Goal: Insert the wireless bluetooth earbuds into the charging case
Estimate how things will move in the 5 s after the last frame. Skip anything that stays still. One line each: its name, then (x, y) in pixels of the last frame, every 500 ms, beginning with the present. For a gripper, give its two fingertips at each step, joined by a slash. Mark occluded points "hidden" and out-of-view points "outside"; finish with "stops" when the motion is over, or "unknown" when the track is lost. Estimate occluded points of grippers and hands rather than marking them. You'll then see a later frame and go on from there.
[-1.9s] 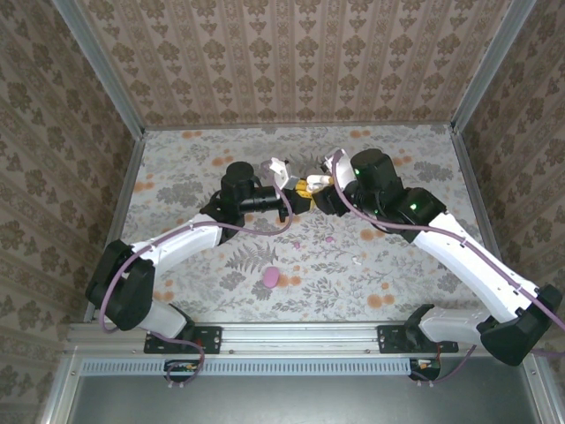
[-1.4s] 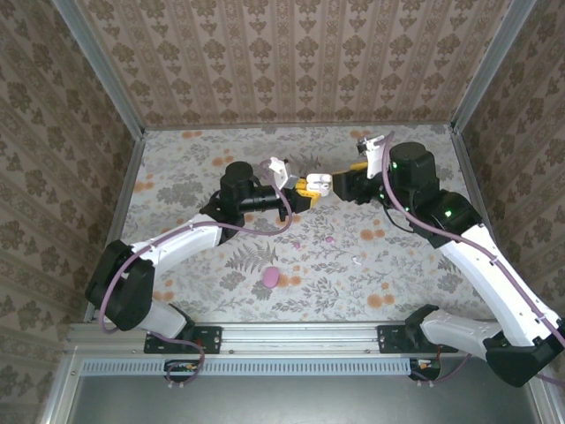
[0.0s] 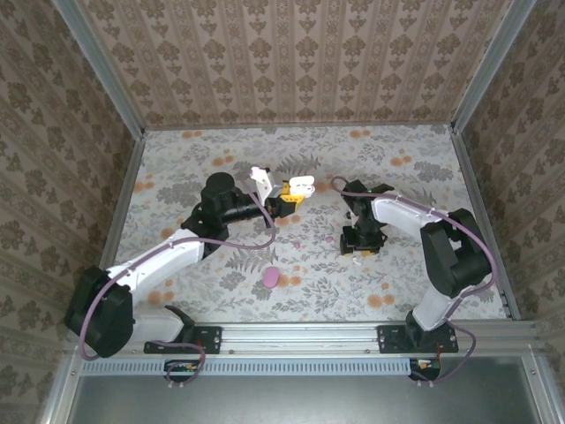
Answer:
robot's right gripper: (348, 255)/(363, 254) (349, 260)/(361, 259) (352, 260)/(361, 259) (353, 257)/(361, 256) (350, 258)/(364, 256) (348, 267)/(362, 266) (349, 263)/(363, 262) (350, 259)/(361, 259) (352, 259)/(360, 258) (353, 258)/(360, 258) (349, 212)/(357, 212)

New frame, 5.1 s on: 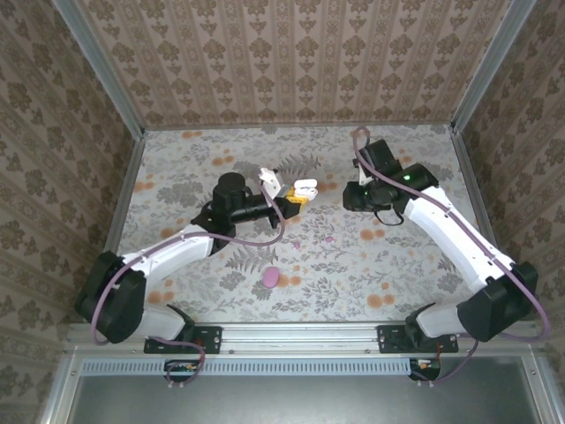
white charging case: (305, 190) (319, 185) (322, 182) (322, 181) (322, 181) (321, 180) (321, 180) (322, 179) (323, 176) stops
robot's left gripper: (304, 195)/(306, 200) (317, 190)/(320, 196) (324, 186)/(328, 191) (326, 185)/(329, 190) (325, 184)/(329, 189) stops
robot's right gripper: (349, 202)/(357, 202) (346, 180)/(354, 180) (327, 172)/(335, 172) (320, 175)/(328, 175) (318, 175)/(325, 175) (317, 174)/(327, 175) (318, 174)/(328, 174) (320, 174)/(331, 174) (325, 174)/(335, 174) (322, 177)/(333, 176) (322, 179)/(338, 179)

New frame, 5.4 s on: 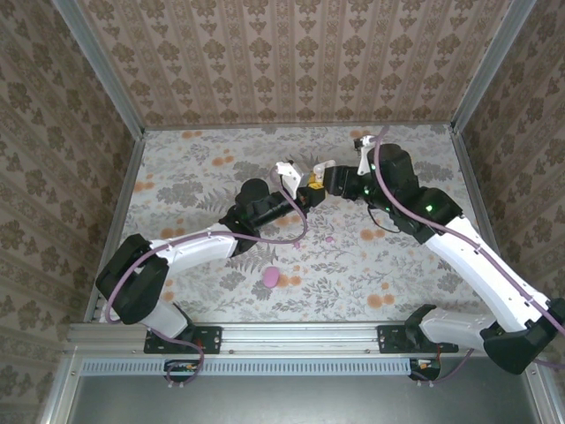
white charging case: (324, 172) (324, 172) (324, 171) (323, 173) (320, 176) (317, 184) (321, 183) (321, 185) (313, 182) (299, 191) (285, 203)
robot's left gripper: (325, 178)/(329, 183) (325, 178)/(329, 183) (325, 179)/(329, 183) (324, 177)/(328, 182) (320, 181)/(322, 187) (316, 189)/(317, 195) (321, 188)/(322, 194) (321, 187)/(322, 193) (317, 185)/(319, 190) (283, 198)/(287, 198) (277, 216)/(281, 215)
robot's right gripper: (328, 173)/(348, 173) (332, 173)/(351, 173) (328, 179)/(346, 180) (336, 173)/(356, 174) (350, 167)/(366, 168) (341, 157)/(352, 162) (327, 165)/(337, 171) (324, 170)/(334, 175) (337, 171)/(351, 176) (353, 177)/(367, 184) (352, 176)/(367, 183)

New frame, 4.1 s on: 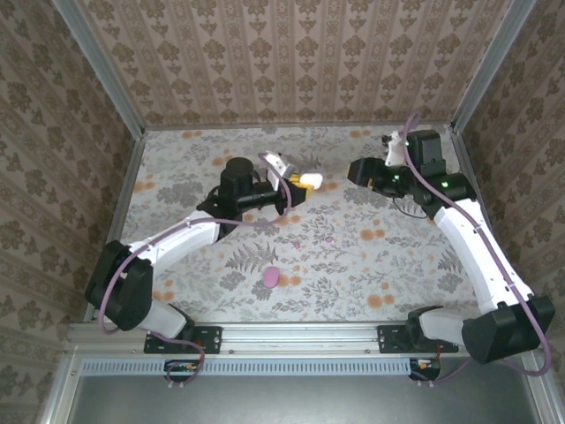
white charging case: (311, 181) (296, 193) (282, 206) (271, 212) stops
pink charging case: (271, 277) (271, 277) (271, 277) (271, 277) (271, 277) (271, 277) (271, 277) (268, 277) (259, 274) stops
robot's left gripper: (309, 184)/(312, 188) (281, 206)/(285, 206) (276, 218)/(281, 217) (268, 217)/(276, 215) (253, 218)/(270, 213) (234, 222)/(252, 218) (219, 238)/(238, 235) (212, 240)/(232, 236) (198, 240)/(218, 235) (188, 238)/(209, 234) (183, 235)/(205, 231)
robot's right gripper: (347, 173)/(362, 179) (352, 176)/(367, 183) (352, 176)/(366, 183) (351, 176)/(365, 184) (338, 190)/(354, 196) (303, 252)/(317, 248) (289, 284)/(297, 275) (272, 296)/(280, 287) (255, 294)/(264, 281) (270, 277)/(269, 256) (265, 282)/(254, 263)

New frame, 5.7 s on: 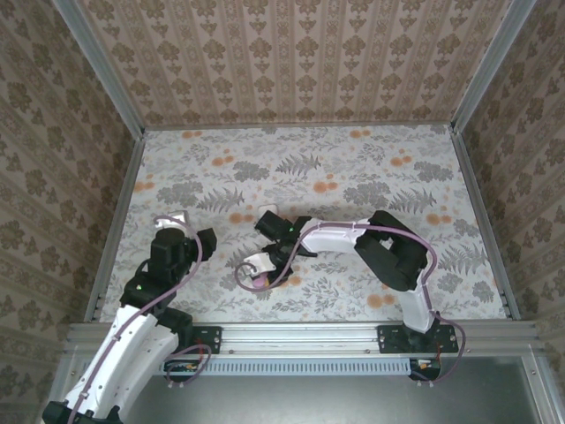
pink charging case: (260, 278) (272, 255) (289, 227) (290, 238) (286, 257) (275, 273) (275, 272) (275, 271) (275, 271) (275, 272) (276, 257)
robot's left gripper: (186, 235)/(208, 231) (203, 227)/(221, 226) (270, 226)/(280, 244) (278, 224)/(284, 247) (256, 221)/(266, 240) (213, 217)/(230, 227) (211, 217)/(228, 227) (217, 219)/(233, 229) (218, 219)/(234, 229) (219, 219)/(235, 229) (226, 221)/(241, 232)
robot's right gripper: (266, 285)/(261, 273) (275, 264)/(274, 252) (293, 231)/(295, 220) (295, 239)/(295, 228) (290, 263)/(292, 253) (279, 280)/(281, 268) (278, 284)/(279, 266) (286, 282)/(284, 266) (283, 281)/(281, 265) (282, 283)/(279, 268) (278, 275)/(277, 263)

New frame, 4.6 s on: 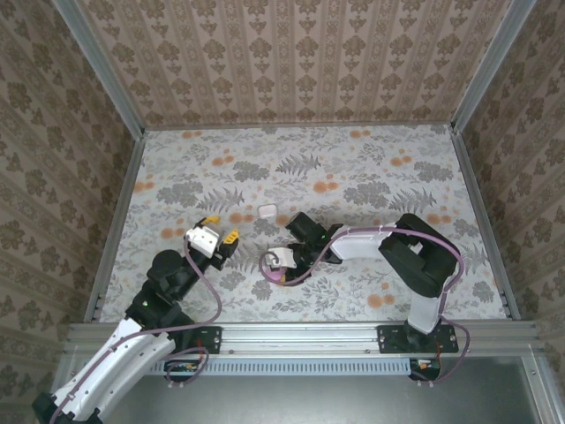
pink charging case: (275, 272) (276, 253) (286, 232) (290, 223) (288, 222) (288, 222) (288, 223) (288, 220) (284, 208) (287, 205) (288, 204)
robot's left gripper: (220, 219)/(235, 229) (232, 221)/(247, 233) (270, 215)/(281, 239) (280, 219)/(286, 237) (282, 218)/(287, 234) (282, 218)/(287, 233) (284, 219)/(288, 233) (283, 218)/(287, 230) (278, 206)/(283, 216) (280, 201)/(284, 210) (282, 203)/(287, 212)
robot's right gripper: (281, 282)/(278, 269) (280, 263)/(280, 251) (293, 234)/(294, 222) (292, 235)/(293, 222) (291, 234)/(291, 222) (291, 234)/(291, 222) (291, 236)/(291, 222) (291, 235)/(292, 217) (298, 222)/(302, 205) (296, 211)/(300, 193) (293, 213)/(297, 196)

